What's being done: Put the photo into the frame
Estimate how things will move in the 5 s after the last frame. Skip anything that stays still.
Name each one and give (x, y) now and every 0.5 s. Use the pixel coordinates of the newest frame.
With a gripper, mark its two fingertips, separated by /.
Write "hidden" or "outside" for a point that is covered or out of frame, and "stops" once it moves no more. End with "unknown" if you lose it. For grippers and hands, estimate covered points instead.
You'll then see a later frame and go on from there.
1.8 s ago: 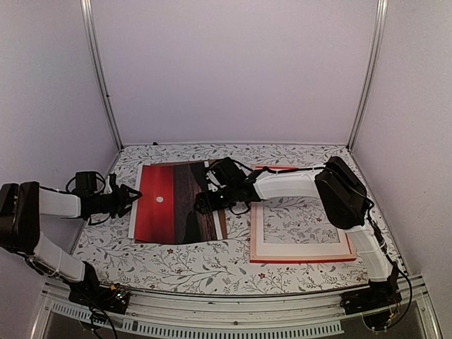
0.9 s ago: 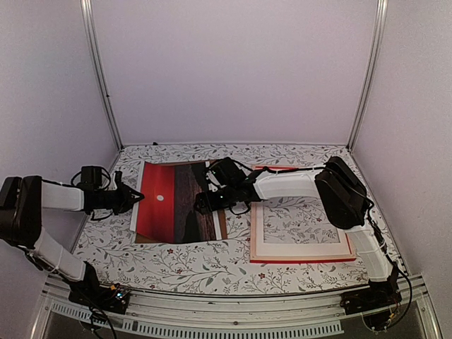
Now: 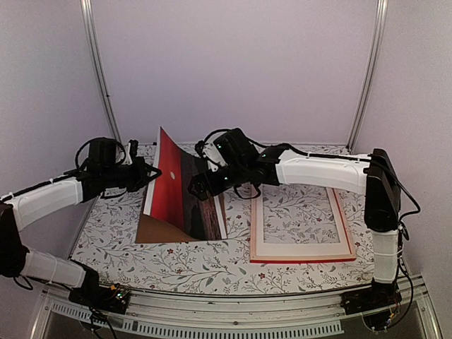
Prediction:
red sunset photo: (184, 190) (151, 144) (156, 168) (190, 170) (201, 195) (205, 201) (210, 204) (214, 207) (219, 207) (245, 204) (265, 205)
robot's left gripper: (160, 173)/(160, 173) (135, 125)/(135, 125) (157, 134)/(158, 134) (198, 159)/(198, 159) (228, 185)/(228, 185) (234, 200)/(235, 200) (241, 199)/(242, 199) (247, 212)/(250, 213) (249, 212)/(254, 214) (243, 200)/(264, 209) (229, 172)/(253, 182)
robot's right gripper: (190, 191)/(213, 180) (197, 176)/(221, 167) (214, 171)/(238, 165) (249, 147)/(273, 149) (255, 149)/(277, 156) (248, 162)/(268, 171) (245, 176)/(261, 185) (248, 187)/(259, 193) (254, 190)/(257, 192) (277, 186)/(277, 186) (314, 186)/(314, 186)

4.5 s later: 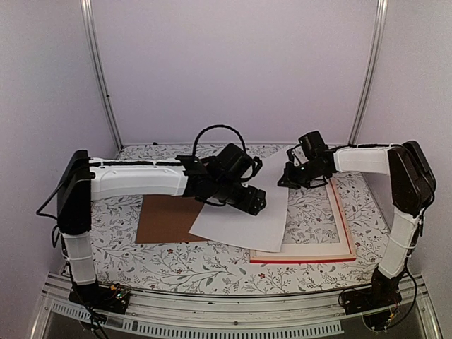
red sunset photo: (247, 204) (267, 205) (286, 206) (298, 206) (298, 207) (298, 208) stops
robot's left gripper: (242, 197)/(264, 206) (228, 172)/(252, 181) (224, 174)/(248, 183) (223, 176)/(246, 185) (221, 176)/(245, 186) (220, 177)/(244, 187) (215, 180)/(239, 190) (183, 181)/(209, 187) (148, 185)/(175, 186) (109, 186)/(133, 177) (113, 203)/(133, 191)
robot's right gripper: (280, 184)/(280, 184) (315, 188)/(315, 188) (324, 182)/(324, 182) (320, 183)/(320, 183) (318, 185)/(321, 185) (318, 185)/(329, 185) (322, 186)/(339, 185) (312, 180)/(333, 177) (266, 179)/(290, 169) (226, 184)/(247, 172) (196, 191)/(216, 183)

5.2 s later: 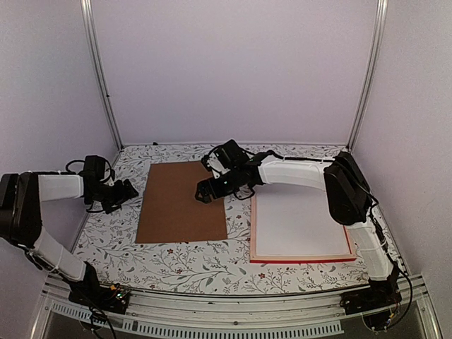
brown backing board: (184, 201) (184, 201) (184, 201) (188, 198) (191, 194) (190, 188) (187, 188) (185, 188) (175, 183) (162, 181) (163, 183)
robot's left gripper: (121, 205)/(138, 194) (131, 207)/(147, 196) (141, 203)/(155, 193) (147, 203)/(158, 192) (150, 182)/(157, 171) (150, 170)/(156, 161) (151, 165)/(160, 155) (154, 163)/(160, 159) (151, 157)/(152, 156) (136, 145)/(137, 145) (143, 151)/(146, 150)
robot's right gripper: (197, 198)/(218, 191) (211, 195)/(233, 192) (212, 198)/(232, 197) (211, 196)/(229, 197) (215, 194)/(232, 196) (213, 196)/(230, 197) (211, 202)/(225, 204) (209, 206)/(222, 208) (209, 209)/(225, 211) (211, 205)/(228, 206) (210, 199)/(227, 201)

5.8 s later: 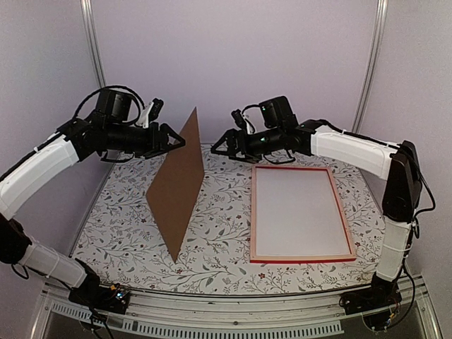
brown backing board: (179, 185) (197, 190) (200, 203) (195, 212) (191, 216) (189, 217) (188, 218) (191, 218) (197, 217) (203, 216) (205, 218)
robot's left gripper: (174, 148)/(185, 143) (191, 151)/(202, 147) (185, 150)/(197, 146) (169, 180)/(182, 177) (145, 212)/(159, 205) (138, 217)/(155, 209) (137, 218)/(154, 210) (145, 216)/(160, 207) (150, 217)/(165, 209) (157, 215)/(172, 208) (159, 216)/(174, 209)
robot's right gripper: (212, 152)/(229, 158) (208, 138)/(223, 150) (219, 164)/(231, 170) (226, 186)/(230, 188) (224, 188)/(226, 190) (223, 191)/(226, 193) (223, 191)/(226, 193) (223, 193)/(226, 195) (226, 191)/(230, 194) (224, 194)/(229, 198) (226, 200)/(230, 203)

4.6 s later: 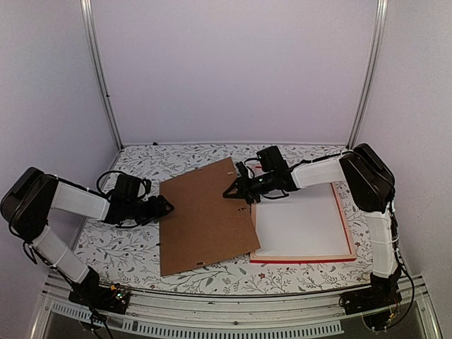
brown backing board: (205, 216) (206, 218) (221, 215) (248, 199) (281, 190) (298, 195) (300, 199) (300, 200) stops
robot's left gripper: (159, 215)/(174, 208) (160, 216)/(174, 209) (152, 205)/(171, 199) (150, 197)/(169, 190) (171, 196)/(189, 190) (188, 201)/(206, 197) (194, 199)/(212, 197) (197, 197)/(214, 196) stops
robot's right gripper: (224, 197)/(228, 200) (226, 200)/(230, 202) (237, 194)/(237, 195) (276, 179)/(276, 179) (314, 169)/(314, 170) (331, 177)/(331, 177) (326, 183)/(326, 183) (324, 181)/(324, 182) (328, 183)/(328, 183) stops

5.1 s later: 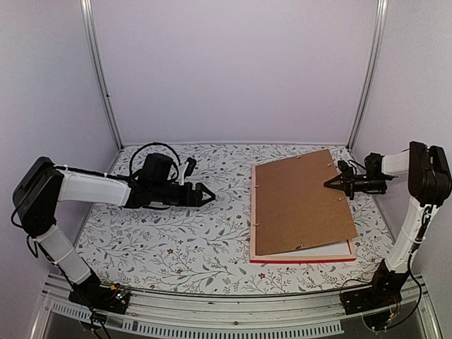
brown backing board: (301, 203) (300, 204) (299, 205) (298, 207) (297, 208) (297, 208) (296, 209) stops
robot's right gripper: (325, 185)/(325, 185) (324, 186)/(324, 187) (324, 187)/(324, 187) (321, 188)/(323, 195) (318, 191)/(324, 201) (314, 193)/(324, 203) (313, 195)/(326, 205) (314, 195)/(330, 203) (316, 195)/(333, 203) (317, 195)/(334, 202) (321, 190)/(339, 197)

